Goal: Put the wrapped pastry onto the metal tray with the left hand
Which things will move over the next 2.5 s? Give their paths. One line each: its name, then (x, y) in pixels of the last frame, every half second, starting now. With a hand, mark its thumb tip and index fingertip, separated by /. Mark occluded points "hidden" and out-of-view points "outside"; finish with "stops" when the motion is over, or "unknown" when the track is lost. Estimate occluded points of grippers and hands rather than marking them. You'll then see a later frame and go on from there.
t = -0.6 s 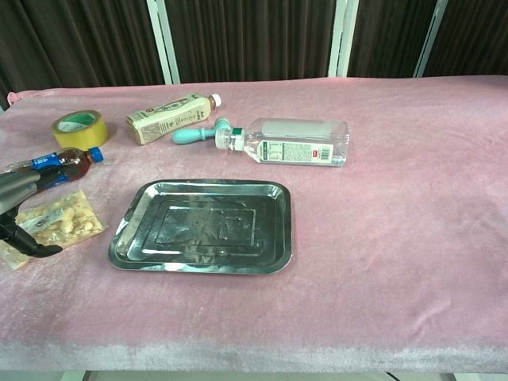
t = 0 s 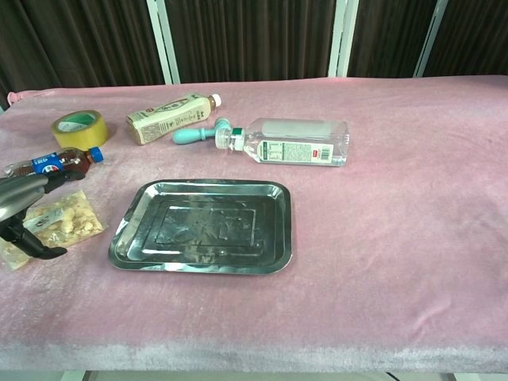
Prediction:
pastry in clear wrapper: (52, 227) (37, 223) (84, 180) (151, 212) (147, 234) (133, 240)
metal tray: (203, 225) (203, 225) (203, 225) (203, 226) (200, 230) (194, 239)
left robot hand: (66, 251)/(83, 175) (45, 222)/(65, 194) (86, 176)/(108, 157) (156, 206)/(178, 164) (116, 241)/(142, 168) (19, 274)/(63, 194)

